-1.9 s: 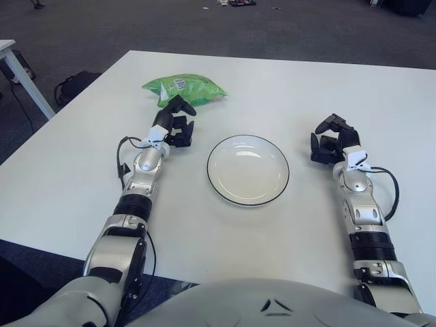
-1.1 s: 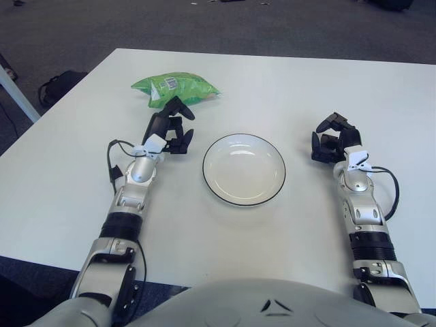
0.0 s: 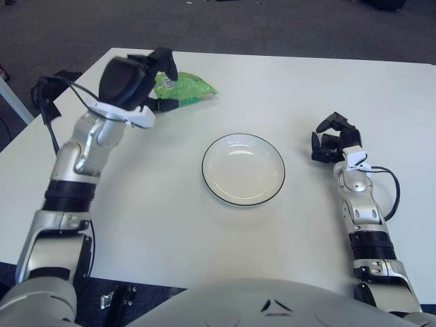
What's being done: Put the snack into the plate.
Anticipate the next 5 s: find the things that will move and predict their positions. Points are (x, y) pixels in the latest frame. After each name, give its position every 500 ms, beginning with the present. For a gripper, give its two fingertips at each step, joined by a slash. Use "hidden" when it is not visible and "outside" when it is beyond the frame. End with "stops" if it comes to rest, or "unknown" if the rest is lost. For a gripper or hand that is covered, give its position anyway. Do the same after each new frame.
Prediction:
green chip bag: (172, 90) (171, 90) (171, 90) (171, 90) (171, 90) (171, 90) (166, 90) (163, 90) (166, 93) (167, 98) (168, 102)
left gripper: (178, 104)/(176, 80) (180, 65)/(177, 40) (183, 73)/(178, 41) (189, 83)/(181, 49) (189, 90)/(181, 63) (185, 107)/(176, 77) (181, 113)/(171, 82) (178, 113)/(168, 82) (180, 114)/(176, 84) (176, 125)/(181, 92) (172, 135)/(186, 100)
right gripper: (313, 132)/(317, 132) (312, 131)/(315, 131) (310, 131)/(314, 131) (309, 131)/(312, 130) (309, 131)/(312, 130) (307, 131)/(310, 130) (305, 131)/(309, 130) (303, 131)/(308, 129) (302, 132)/(307, 130) stops

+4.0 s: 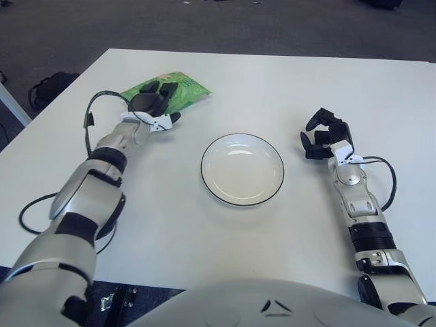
green chip bag: (166, 93) (167, 98) (168, 102) (169, 104) (169, 104) (169, 104) (169, 104) (169, 104) (166, 103) (163, 103) (163, 102)
left gripper: (180, 114)/(176, 84) (176, 125)/(181, 92) (172, 135)/(186, 100) (174, 130)/(188, 91) (183, 105)/(184, 59) (191, 85)/(182, 33) (193, 87)/(179, 42) (193, 102)/(179, 69) (189, 105)/(175, 75) (186, 109)/(170, 81) (183, 110)/(170, 83)

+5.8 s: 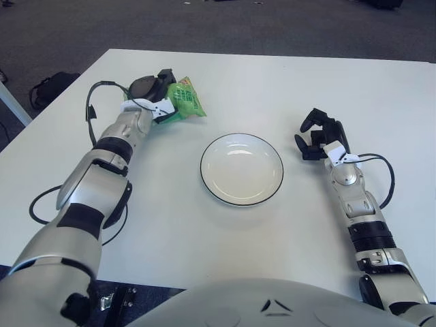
green chip bag: (166, 101) (183, 76) (213, 72) (239, 108) (252, 140) (251, 154) (246, 160) (242, 162) stops
left gripper: (177, 110)/(174, 82) (190, 87)/(195, 56) (210, 86)/(225, 53) (227, 118)/(251, 92) (237, 146)/(267, 128) (239, 160)/(267, 146) (235, 170)/(264, 155) (232, 179)/(269, 156) (230, 186)/(280, 153) (224, 171)/(279, 130) (210, 141)/(259, 94)

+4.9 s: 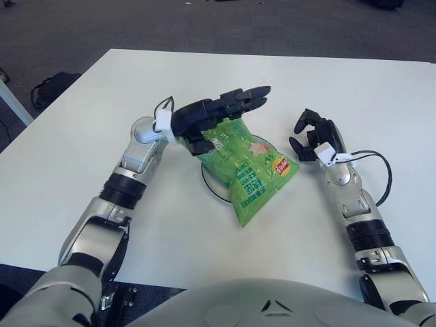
left gripper: (214, 146)/(266, 100) (196, 119)/(232, 67) (177, 99)/(200, 57) (177, 98)/(186, 48) (175, 109)/(183, 69) (174, 119)/(179, 89) (175, 125)/(173, 106) (167, 136)/(171, 119) (168, 140)/(173, 123) (170, 141)/(175, 126) (172, 141)/(176, 128)

